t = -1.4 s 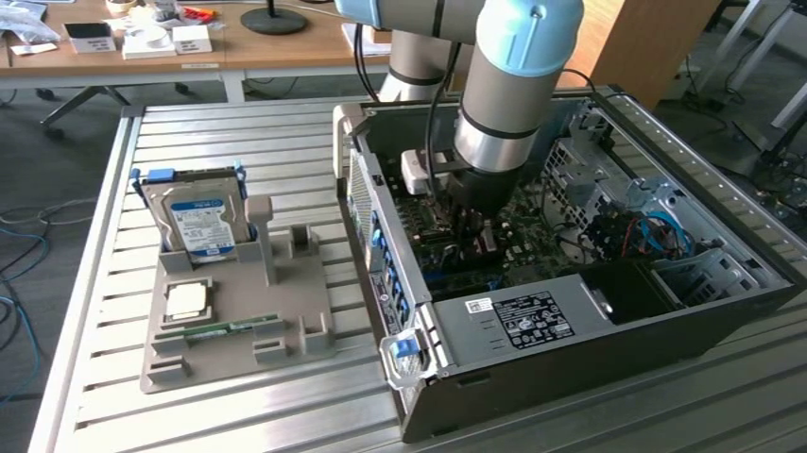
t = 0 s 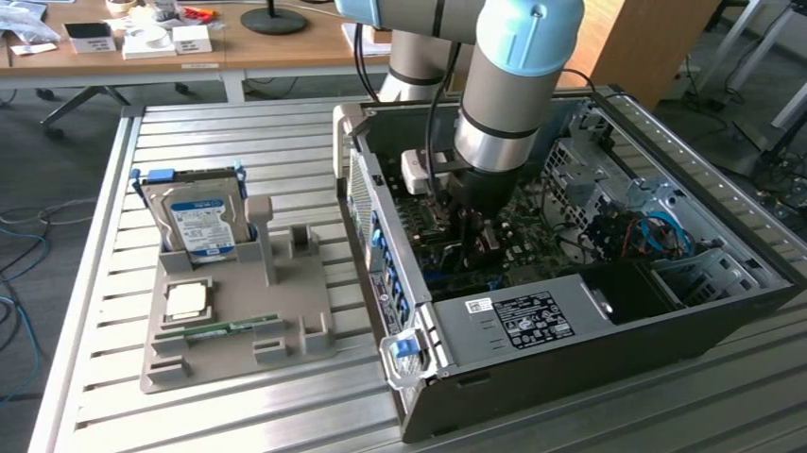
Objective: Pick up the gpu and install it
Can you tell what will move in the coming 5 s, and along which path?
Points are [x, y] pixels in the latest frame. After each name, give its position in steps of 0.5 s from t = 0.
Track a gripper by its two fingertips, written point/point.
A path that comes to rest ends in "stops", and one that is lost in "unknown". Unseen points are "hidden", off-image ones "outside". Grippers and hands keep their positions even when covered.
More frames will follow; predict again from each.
gripper: [454, 241]/[465, 270] [454, 241]/[465, 270] [455, 239]/[465, 268] [455, 238]/[466, 267] [455, 237]/[466, 266] [455, 237]/[466, 266] [456, 236]/[466, 265] [456, 234]/[467, 263] [457, 230]/[468, 259] [458, 226]/[470, 255] [459, 222]/[471, 252]

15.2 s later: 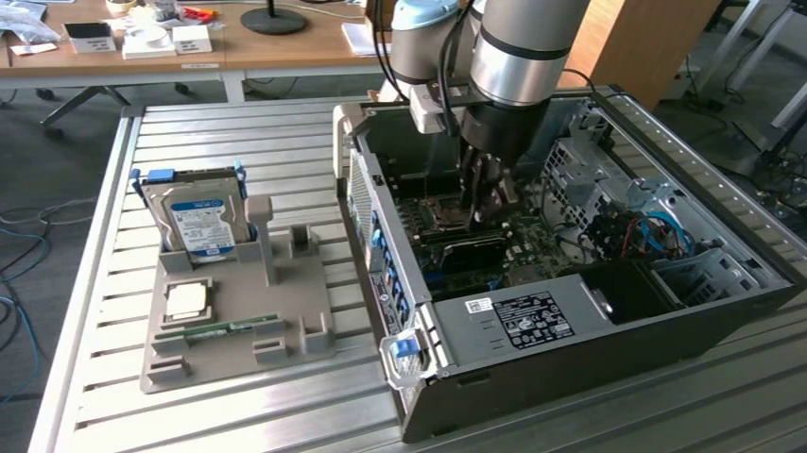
gripper: [466, 208]/[475, 230] [468, 214]/[472, 224] [470, 219]/[470, 219] [470, 219]/[470, 219] [470, 219]/[470, 220] [470, 220]/[470, 221] stops

